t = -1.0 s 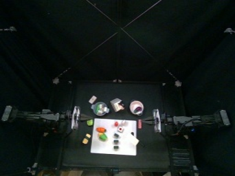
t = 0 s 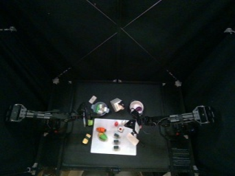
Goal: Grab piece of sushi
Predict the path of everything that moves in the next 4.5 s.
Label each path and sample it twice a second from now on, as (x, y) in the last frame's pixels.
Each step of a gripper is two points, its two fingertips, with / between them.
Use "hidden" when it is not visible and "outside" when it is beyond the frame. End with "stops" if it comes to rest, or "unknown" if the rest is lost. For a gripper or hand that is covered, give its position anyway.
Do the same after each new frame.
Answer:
left gripper: (97, 117)/(96, 115) (98, 114)/(97, 112) (99, 112)/(99, 111) (100, 116)/(100, 113) (98, 118)/(100, 108) (97, 119)/(99, 109) (98, 119)/(99, 109) (98, 119)/(98, 109) (96, 118)/(96, 109) (93, 118)/(94, 109)
right gripper: (124, 126)/(124, 125) (125, 128)/(124, 127) (125, 130)/(124, 128) (124, 132)/(123, 129) (123, 133)/(121, 127) (120, 132)/(121, 127) stops

